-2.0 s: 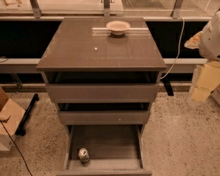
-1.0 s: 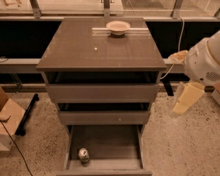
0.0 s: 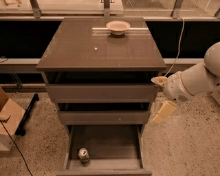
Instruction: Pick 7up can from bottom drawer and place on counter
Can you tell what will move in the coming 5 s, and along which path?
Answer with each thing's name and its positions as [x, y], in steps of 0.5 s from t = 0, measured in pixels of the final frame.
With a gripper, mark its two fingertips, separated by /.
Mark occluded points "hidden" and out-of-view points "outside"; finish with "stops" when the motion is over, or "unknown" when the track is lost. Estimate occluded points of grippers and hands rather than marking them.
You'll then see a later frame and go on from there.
robot gripper: [151, 80]/[154, 122] [149, 82]/[153, 124] [147, 84]/[153, 125] [143, 92]/[148, 133] [140, 100]/[144, 138] [138, 106]/[142, 142] [137, 107]/[140, 143] [132, 112]/[133, 148] [126, 118]/[126, 152] [124, 119]/[123, 153] [118, 123]/[117, 157]

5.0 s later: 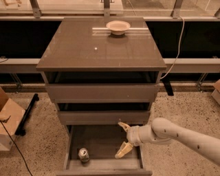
robot gripper: [118, 123]/[117, 157] [114, 126]/[112, 159] [110, 129]/[107, 161] [104, 130]/[101, 161] [99, 132]/[96, 161] [95, 133]/[91, 162] [91, 135]/[87, 162] [87, 138]/[84, 163] [84, 142]/[82, 162] [81, 146]/[79, 161] [82, 146]/[81, 158]

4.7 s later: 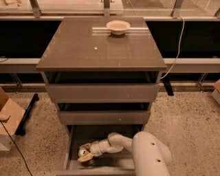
silver-green 7up can: [84, 155] [88, 152] [92, 150] [100, 146] [108, 141] [115, 134] [121, 125] [121, 107] [121, 97] [120, 90] [118, 79]
robot gripper: [80, 147]/[78, 160] [84, 145]/[82, 156] [88, 142]/[87, 152] [95, 138]/[94, 150] [102, 134]/[102, 147] [109, 127]/[108, 141] [114, 118]/[114, 133] [113, 99]/[114, 117] [112, 89]/[114, 107] [111, 81]/[113, 101] [108, 71]/[111, 90]

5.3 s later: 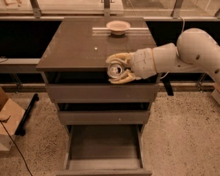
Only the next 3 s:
silver-green 7up can: [116, 70] [116, 51] [113, 42] [109, 42] [108, 42] [106, 42] [106, 42]
robot gripper: [106, 62]/[109, 80] [106, 42]/[111, 62] [105, 32]/[109, 53] [102, 32]/[106, 53] [100, 33]/[104, 53] [98, 33]/[103, 51] [97, 33]/[103, 52]

